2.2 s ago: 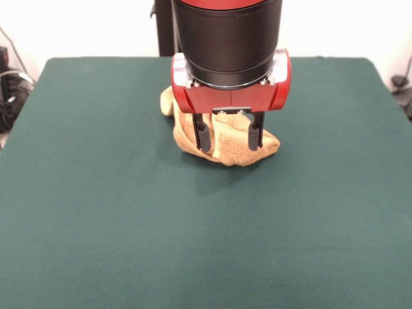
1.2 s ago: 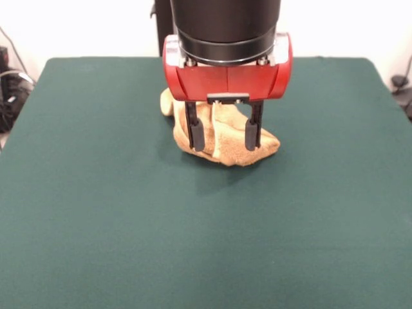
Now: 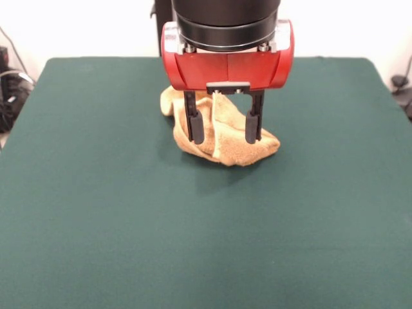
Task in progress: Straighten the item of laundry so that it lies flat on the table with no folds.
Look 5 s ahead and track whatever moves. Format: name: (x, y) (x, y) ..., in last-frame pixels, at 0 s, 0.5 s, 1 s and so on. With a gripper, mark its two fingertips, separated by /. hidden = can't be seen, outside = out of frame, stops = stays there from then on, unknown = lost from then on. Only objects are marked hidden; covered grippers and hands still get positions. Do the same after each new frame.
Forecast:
gripper: (258, 130)/(216, 131) (256, 130)/(215, 131) (248, 156)/(207, 155) (248, 156)/(207, 155) (248, 158)/(207, 157) (244, 170)/(201, 171) (246, 187)/(204, 187) (246, 171)/(203, 171) (242, 109)/(198, 109) (238, 70)/(195, 70) (235, 58)/(194, 58)

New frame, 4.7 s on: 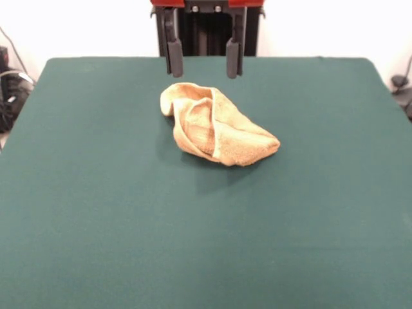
gripper: (238, 64)/(195, 64) (233, 54)/(192, 53) (203, 32)/(166, 31) (186, 20)/(149, 17) (188, 21)/(151, 19) (182, 34)/(147, 31) (179, 36)/(145, 33) (179, 36)/(146, 34) (192, 37)/(158, 34) (216, 37)/(181, 35) (217, 37)/(182, 35)

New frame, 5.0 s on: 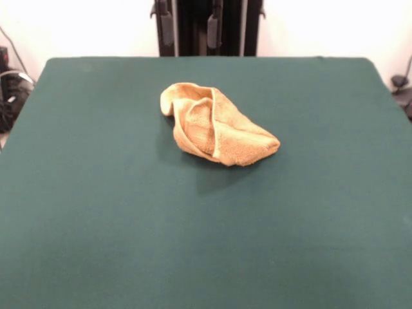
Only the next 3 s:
gripper: (217, 37)/(182, 35) (216, 41)/(181, 39) (214, 41)/(179, 39) (213, 41)/(178, 39) (212, 44)/(177, 42) (207, 60)/(172, 58) (203, 70)/(169, 67)

